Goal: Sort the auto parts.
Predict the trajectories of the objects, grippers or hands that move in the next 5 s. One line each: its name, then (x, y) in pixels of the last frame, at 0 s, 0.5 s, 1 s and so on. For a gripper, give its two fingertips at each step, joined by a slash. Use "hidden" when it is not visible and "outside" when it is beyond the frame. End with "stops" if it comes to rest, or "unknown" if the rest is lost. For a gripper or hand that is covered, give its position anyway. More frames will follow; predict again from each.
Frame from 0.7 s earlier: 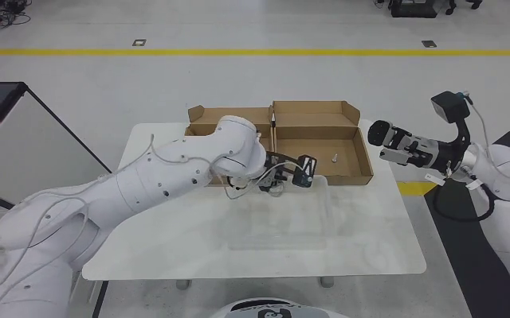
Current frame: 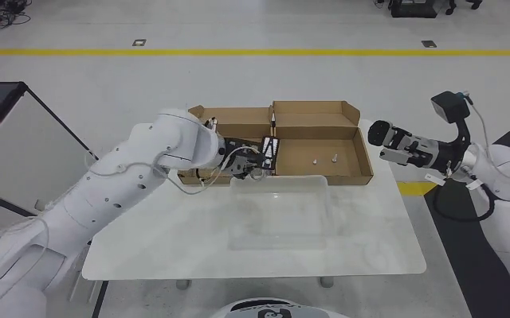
white ring: (258, 173) (231, 161) (205, 150) (178, 138) (159, 157) (190, 154) (132, 145) (178, 144) (175, 143) (158, 140) (192, 145)
robot's left gripper: (261, 165)/(261, 166) (265, 143)/(265, 144) (235, 128)/(235, 129) (185, 121)/(185, 122) (167, 136)/(167, 138) (197, 136)/(197, 137) (142, 121)/(142, 123) (179, 121)/(179, 123) (192, 127)/(191, 129) (164, 118)/(164, 119) (200, 128)/(200, 129)

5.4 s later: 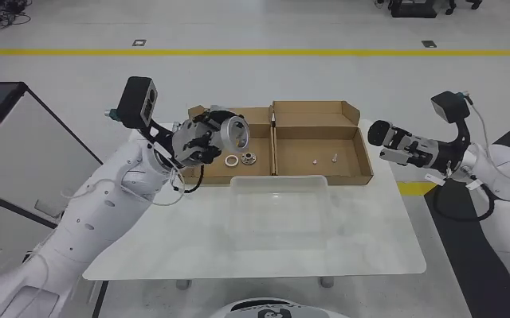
white ring: (236, 134) (257, 111) (263, 126) (248, 135) (223, 147) (214, 156) stops
robot's left gripper: (241, 120)/(241, 121) (263, 102)/(263, 102) (266, 120)/(266, 120) (246, 128)/(246, 129) (222, 142)/(222, 142) (214, 153)/(214, 153) (210, 148)/(213, 159) (211, 121)/(221, 153) (247, 111)/(255, 155) (220, 110)/(234, 165) (199, 113)/(216, 169)

